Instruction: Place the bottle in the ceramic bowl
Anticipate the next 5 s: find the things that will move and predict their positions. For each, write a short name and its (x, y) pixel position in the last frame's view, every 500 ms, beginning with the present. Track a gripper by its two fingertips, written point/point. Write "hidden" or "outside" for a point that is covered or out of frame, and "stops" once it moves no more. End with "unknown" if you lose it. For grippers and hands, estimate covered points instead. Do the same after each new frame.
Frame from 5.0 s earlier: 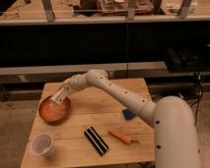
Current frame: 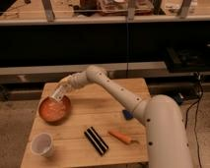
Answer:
clear plastic bottle with white label: (60, 93) (60, 93) (60, 93) (60, 93) (59, 93) (58, 94) (56, 94) (66, 95) (63, 99) (56, 104) (53, 106)
robot's right gripper: (65, 89)/(59, 83) (65, 89)/(59, 83) (65, 89)/(59, 83) (65, 89)/(59, 83) (66, 89)/(58, 83) (66, 89)/(59, 83) (62, 92)/(53, 86) (68, 91)/(60, 87) (64, 92)/(60, 91) (52, 97)/(51, 97) (51, 99)/(43, 99)

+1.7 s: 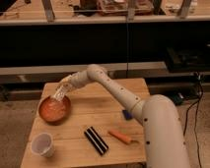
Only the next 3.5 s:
clear plastic bottle with white label: (60, 93) (59, 93) (57, 94) (60, 95) (65, 97) (60, 101) (55, 105) (53, 106)
robot's right gripper: (65, 89)/(59, 83) (66, 90)/(59, 82) (67, 90)/(58, 82) (61, 91)/(53, 86) (68, 93)/(60, 88) (59, 94)/(58, 93) (48, 99)/(47, 99) (54, 99)/(41, 99)

